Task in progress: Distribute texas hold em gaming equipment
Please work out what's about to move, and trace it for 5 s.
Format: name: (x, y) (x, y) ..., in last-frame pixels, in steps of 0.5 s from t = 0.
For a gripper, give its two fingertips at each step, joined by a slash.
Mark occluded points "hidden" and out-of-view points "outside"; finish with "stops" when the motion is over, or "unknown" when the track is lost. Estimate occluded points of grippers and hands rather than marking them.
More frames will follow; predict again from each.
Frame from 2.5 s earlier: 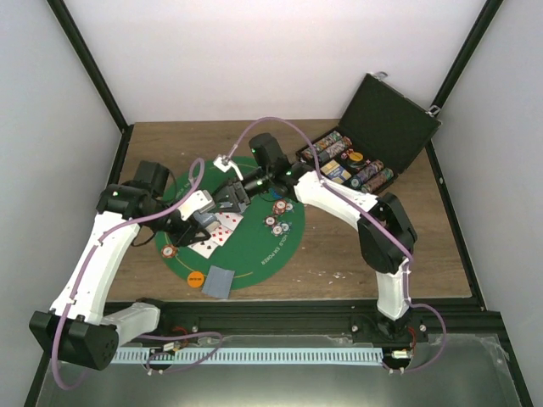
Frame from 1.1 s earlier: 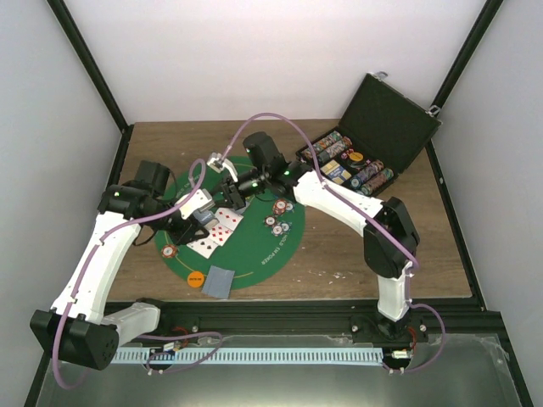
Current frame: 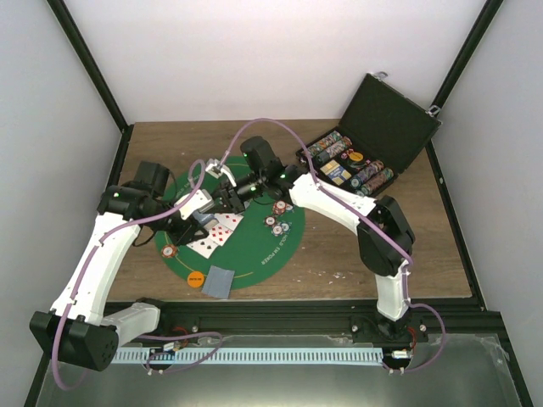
deck of blue-backed cards: (204, 220) (205, 219) (206, 218) (206, 218) (205, 219) (203, 218) (196, 213) (194, 211) (194, 211) (194, 211) (210, 222)
single blue-backed playing card: (204, 217) (204, 215) (205, 214) (205, 215) (206, 215) (219, 189) (245, 180) (249, 182) (246, 186) stops
robot's left gripper: (201, 227)/(207, 235) (201, 226)/(207, 235) (202, 227)/(208, 235) (202, 227)/(208, 236) (202, 227)/(208, 236) (201, 226)/(207, 235) (191, 220)/(199, 227) (192, 220)/(200, 226) (192, 220)/(200, 226) (192, 220)/(200, 226) (196, 225)/(203, 232)
robot's right gripper: (202, 210)/(202, 210) (205, 206)/(205, 206) (213, 202)/(213, 202) (212, 206)/(212, 202) (209, 206)/(209, 206) (228, 181)/(228, 181) (258, 177)/(258, 177) (251, 177)/(251, 177) (250, 183)/(254, 185) (245, 178)/(258, 182) (251, 167)/(265, 168)

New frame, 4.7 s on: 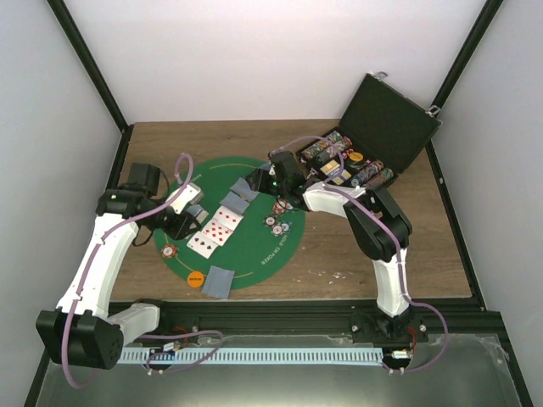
deck of blue-backed cards: (194, 211) (223, 231) (252, 251) (270, 263) stops
robot's left gripper: (192, 221)/(200, 227) (213, 234)/(218, 242) (262, 267)/(263, 276) (269, 262)/(271, 275) (269, 253)/(271, 281) (239, 185)/(253, 211) (154, 186)/(185, 188) (156, 190)/(186, 191) (166, 186)/(197, 190) (164, 184)/(195, 188) (162, 185)/(192, 186)
robot's right gripper: (247, 178)/(260, 182) (266, 151)/(280, 150) (298, 162)/(313, 160) (303, 162)/(319, 160) (302, 164)/(321, 161) (343, 154)/(371, 153) (370, 189)/(401, 191) (361, 196)/(390, 195) (358, 190)/(386, 186) stops

